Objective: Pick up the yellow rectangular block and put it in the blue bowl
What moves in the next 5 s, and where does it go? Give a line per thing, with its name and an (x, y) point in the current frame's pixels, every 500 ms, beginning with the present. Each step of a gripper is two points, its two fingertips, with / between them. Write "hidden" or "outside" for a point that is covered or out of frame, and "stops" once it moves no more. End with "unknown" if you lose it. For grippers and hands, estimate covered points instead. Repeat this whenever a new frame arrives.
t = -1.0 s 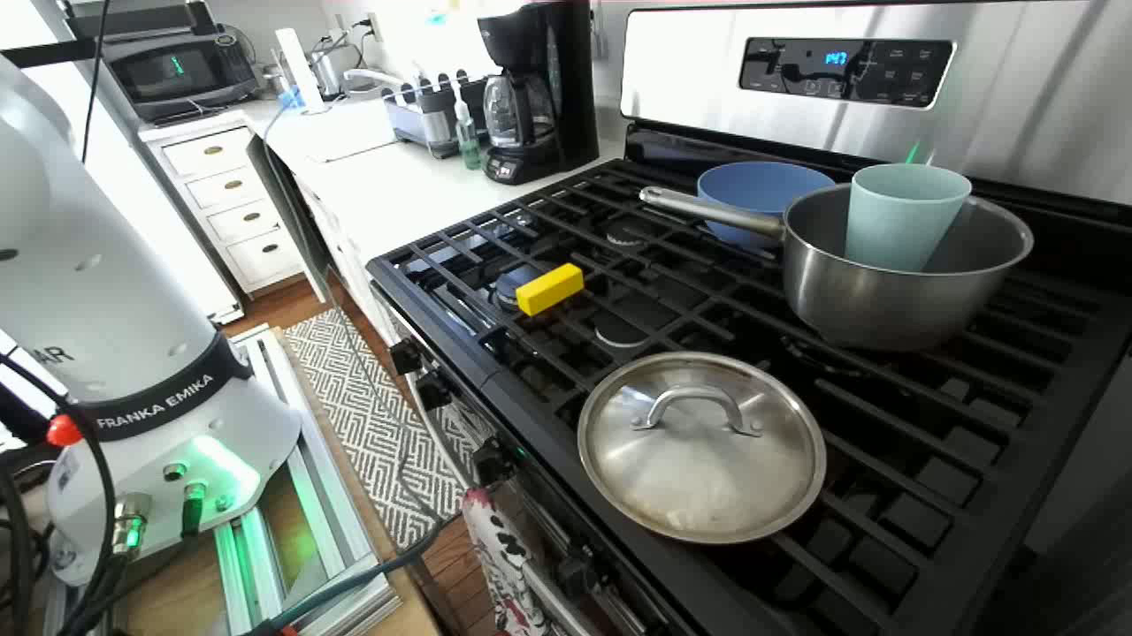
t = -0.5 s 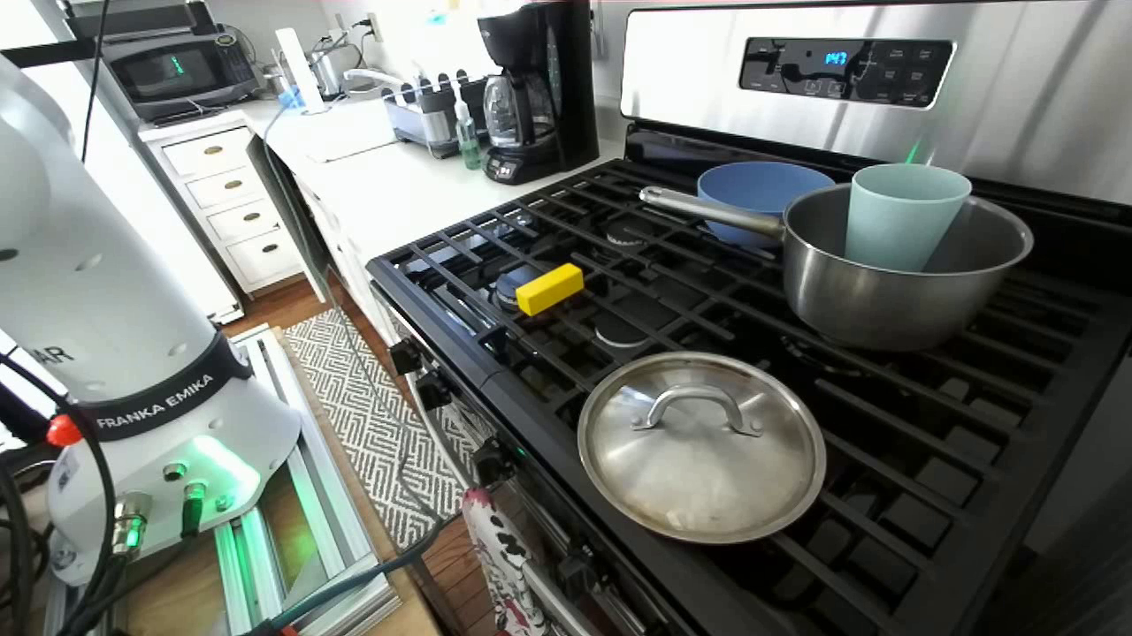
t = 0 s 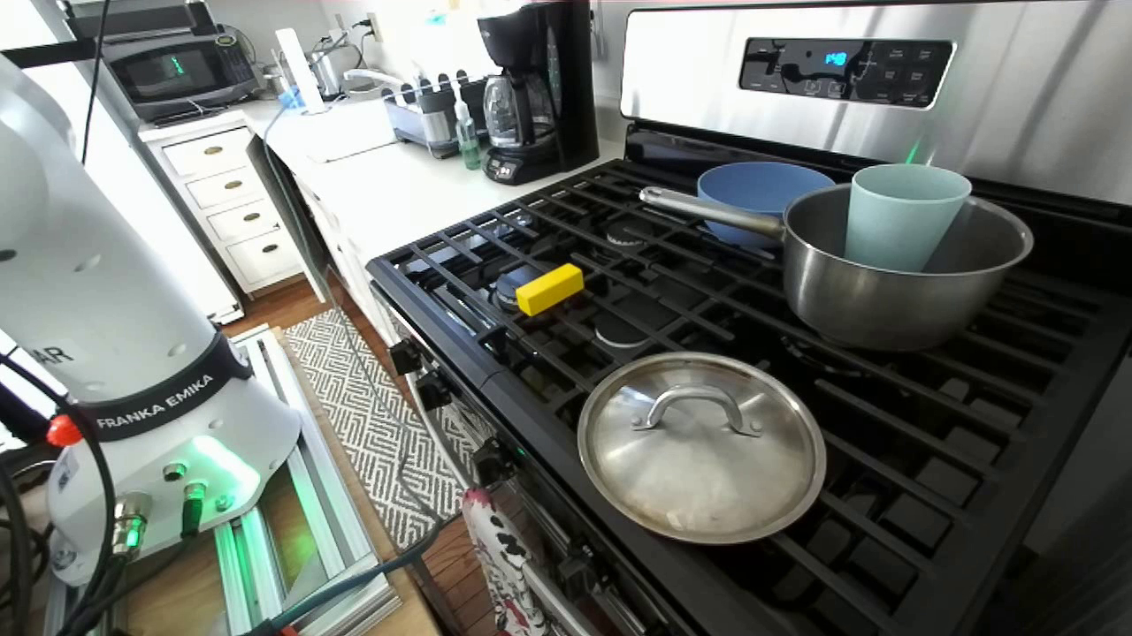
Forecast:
yellow rectangular block: (550, 290) (550, 290) (550, 290) (550, 290) (550, 290) (550, 290) (550, 290) (550, 290) (550, 287) (541, 247) (569, 168)
gripper: outside (506, 74)/(468, 69) (517, 146)/(481, 133) (529, 199)/(481, 181) (538, 273)/(496, 248) (552, 300)/(512, 272) (560, 301)/(521, 275) (556, 304)/(532, 286) (551, 303)/(535, 291) (544, 262)/(530, 255) (526, 214)/(511, 208)

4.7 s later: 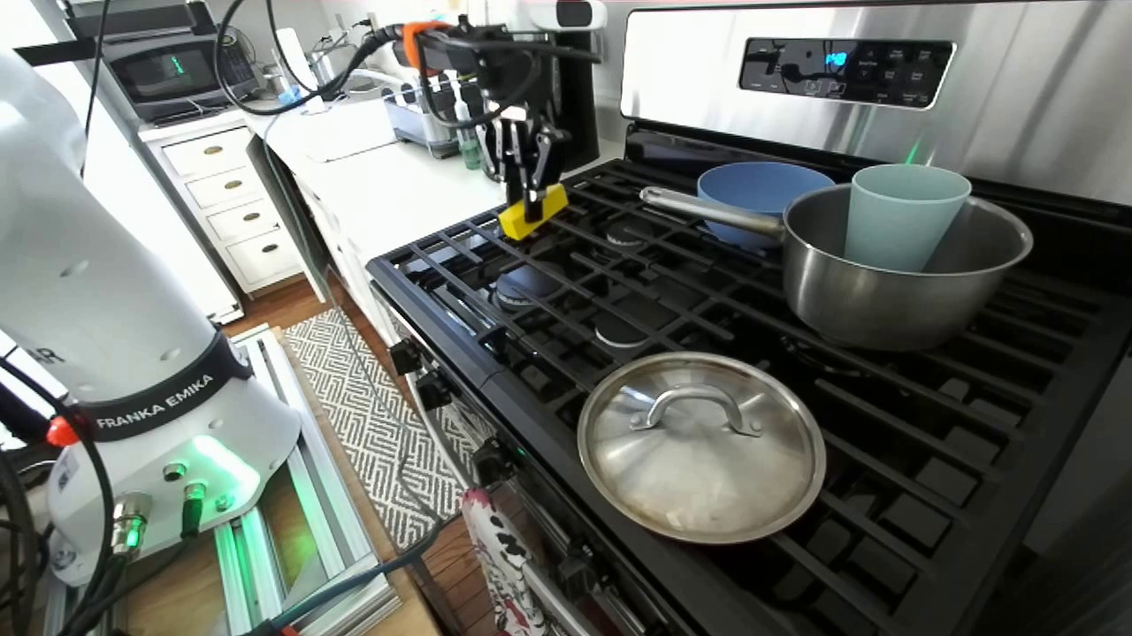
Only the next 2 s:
yellow rectangular block: (532, 212) (602, 130) (680, 57) (759, 97) (766, 136)
gripper: (534, 221)/(519, 216) (558, 173)/(543, 167) (680, 70)/(666, 64) (755, 115)/(744, 106) (758, 153)/(751, 142)

